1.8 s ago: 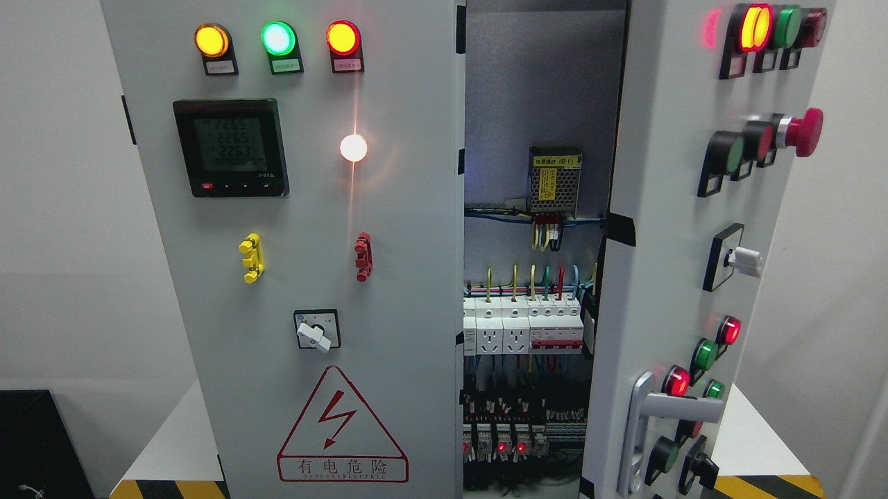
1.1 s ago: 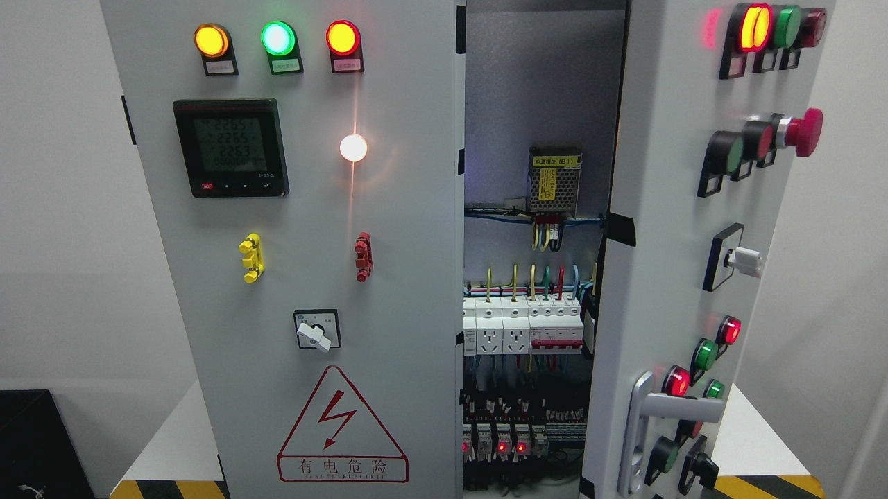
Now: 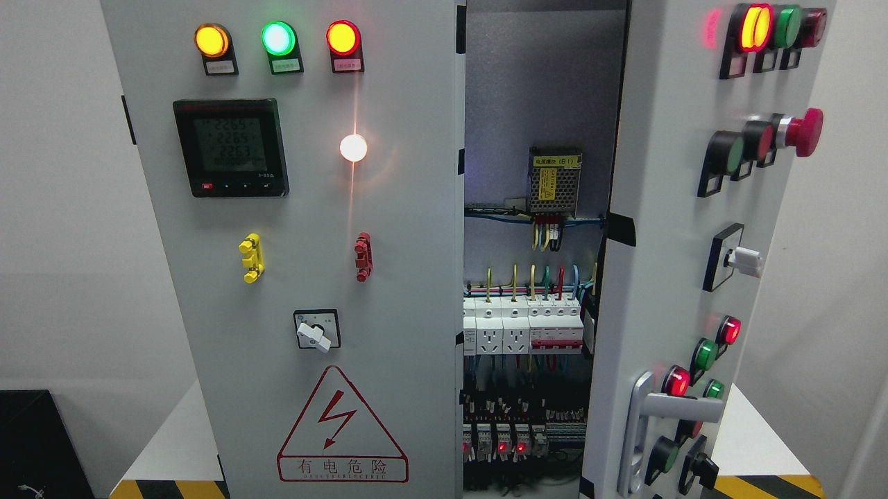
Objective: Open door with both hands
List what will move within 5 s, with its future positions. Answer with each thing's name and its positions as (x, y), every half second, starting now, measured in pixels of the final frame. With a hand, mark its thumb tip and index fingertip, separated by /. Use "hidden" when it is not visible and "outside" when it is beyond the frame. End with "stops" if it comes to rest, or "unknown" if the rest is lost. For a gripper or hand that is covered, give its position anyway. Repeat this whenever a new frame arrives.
left robot hand: outside outside outside outside (308, 498)/(376, 480) (321, 457)/(396, 428) (338, 383)/(423, 354) (355, 302)/(457, 286) (399, 253)/(512, 253) (460, 227)/(576, 246) (511, 213)/(619, 243)

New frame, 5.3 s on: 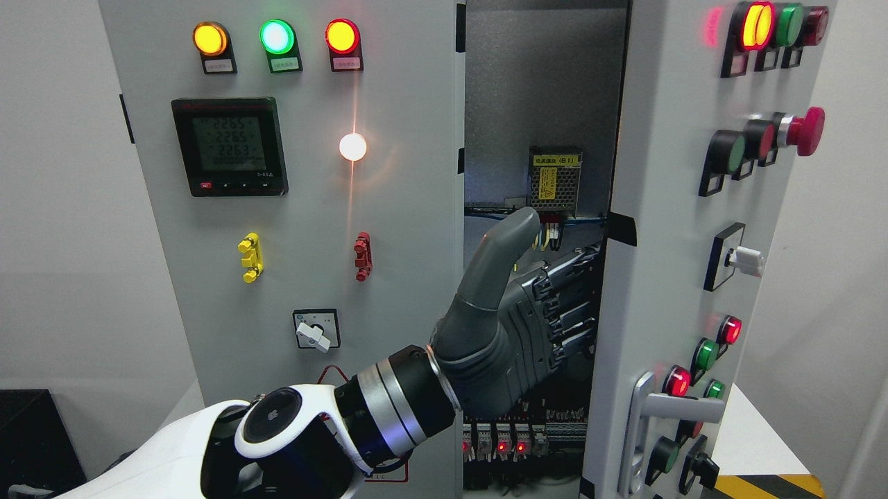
grey cabinet door with handle and buttons: (698, 243) (721, 243) (752, 243) (789, 246) (813, 249) (818, 257) stops
left robot hand: (533, 211)/(634, 243) (573, 216)/(668, 250) (617, 222)/(711, 259) (682, 228)/(787, 269) (765, 236)/(877, 281) (869, 242)/(887, 295) outside outside outside outside (887, 244)/(887, 308)

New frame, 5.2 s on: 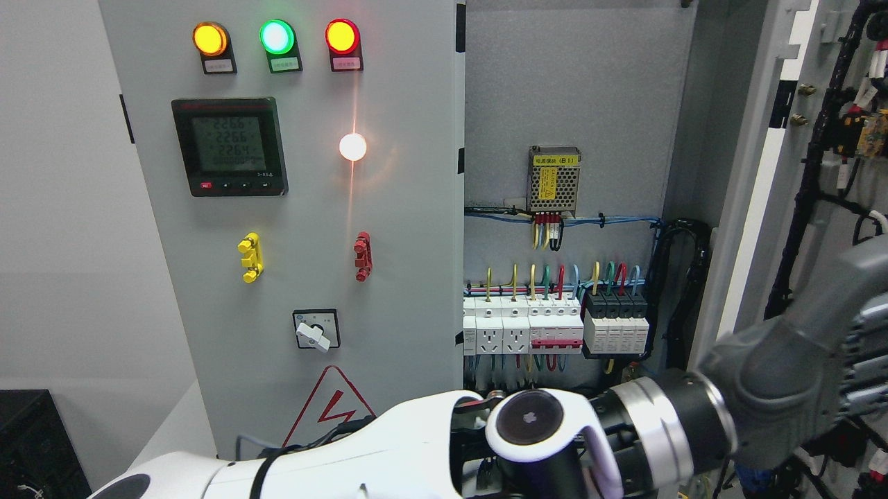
left robot hand: (887, 244)/(887, 308) (659, 283)/(723, 322) (483, 351)/(581, 372) (408, 441)/(495, 456) outside outside outside outside outside outside outside

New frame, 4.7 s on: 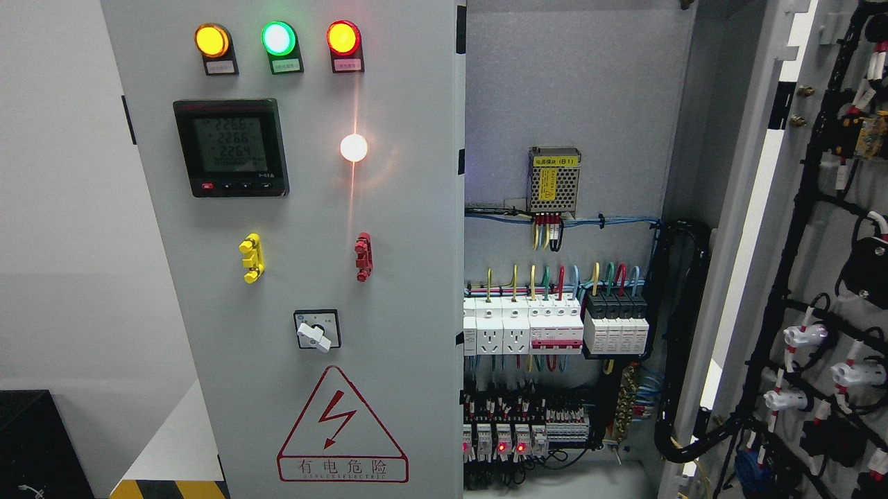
right robot hand: outside outside outside outside outside outside outside outside (559, 473)/(533, 408) (547, 430)/(522, 374) (532, 376)/(508, 331)

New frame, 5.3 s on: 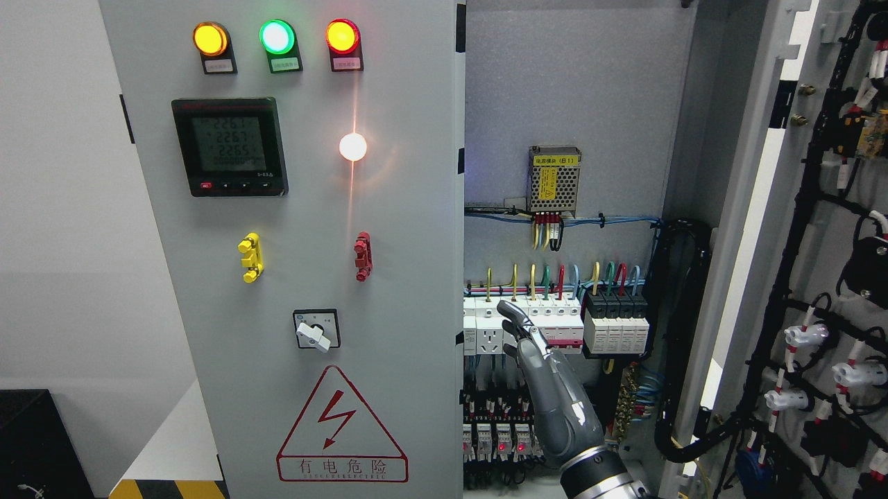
right robot hand: (523, 342)/(499, 305) (513, 310)/(488, 283) (503, 289)/(481, 270) (496, 276)/(476, 261) (494, 268)/(468, 256) (493, 264)/(461, 254) (498, 267)/(458, 258) (490, 277)/(448, 267) (489, 273)/(447, 265) stops

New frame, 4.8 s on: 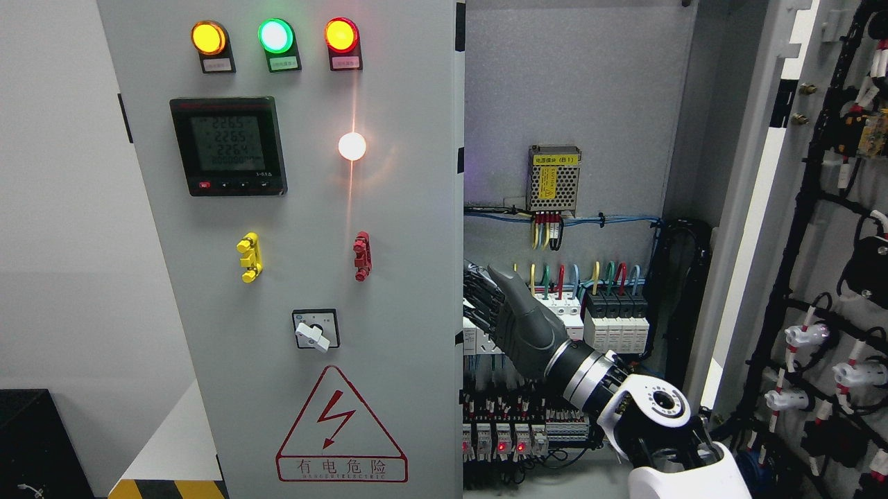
grey cabinet door with meter and warning sign: (308, 236) (308, 236) (307, 236) (306, 236) (304, 236) (295, 236) (255, 238) (187, 240) (147, 241) (141, 241) (139, 241)
right robot hand: (488, 268)/(445, 263) (487, 266)/(445, 263) (488, 265)/(445, 263) (489, 262)/(444, 261) (484, 263)/(440, 264) (469, 269)/(426, 271) (468, 271)/(416, 271) (473, 286)/(414, 285) (461, 327)/(399, 323) (426, 389)/(361, 388) (393, 446)/(325, 449)

